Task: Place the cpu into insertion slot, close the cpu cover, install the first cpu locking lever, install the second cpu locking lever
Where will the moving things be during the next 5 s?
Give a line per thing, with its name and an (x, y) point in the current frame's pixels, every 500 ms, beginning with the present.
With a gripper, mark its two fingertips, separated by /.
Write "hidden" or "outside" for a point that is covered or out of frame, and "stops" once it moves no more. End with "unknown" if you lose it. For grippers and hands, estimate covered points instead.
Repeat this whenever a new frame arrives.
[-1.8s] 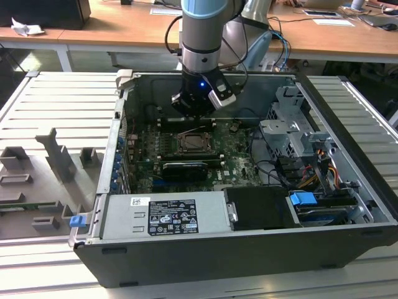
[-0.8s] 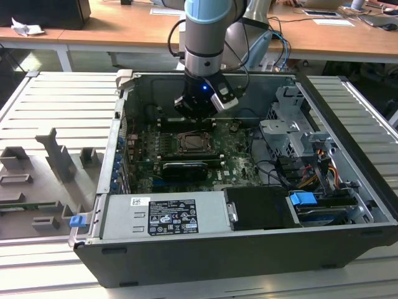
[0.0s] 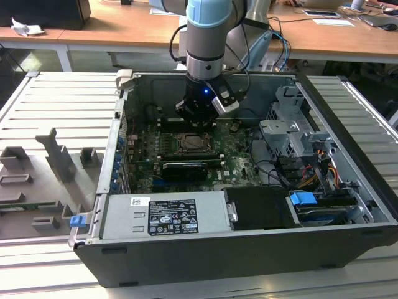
gripper: (199, 133)/(199, 133) (200, 131)/(199, 131) (200, 127)/(200, 128) (200, 129)/(200, 129) (200, 130)/(200, 130) (200, 131)/(200, 131) (201, 132)/(200, 132) (201, 129)/(201, 129) (202, 123)/(201, 123) stops

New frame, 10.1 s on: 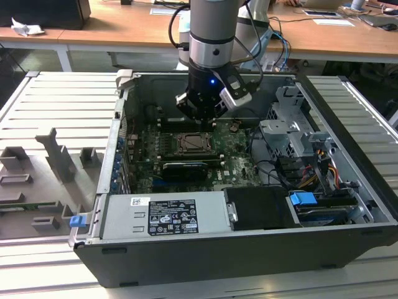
gripper: (203, 131)/(203, 131) (204, 131)/(203, 131) (204, 132)/(204, 132) (204, 133)/(204, 133) (204, 134)/(204, 134) (204, 134)/(204, 134) (204, 136)/(203, 136) (202, 139)/(201, 139) (199, 139)/(198, 139) (197, 139)/(197, 139) (194, 139)/(194, 139)

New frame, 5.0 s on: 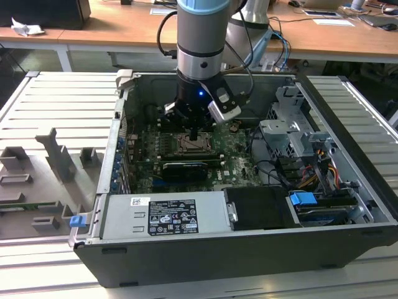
gripper: (194, 139)/(194, 139) (193, 142)/(193, 142) (190, 145)/(190, 145) (186, 148)/(186, 148) (184, 149)/(184, 149) (184, 150)/(183, 150) (182, 151)/(182, 151) (181, 152)/(181, 152) stops

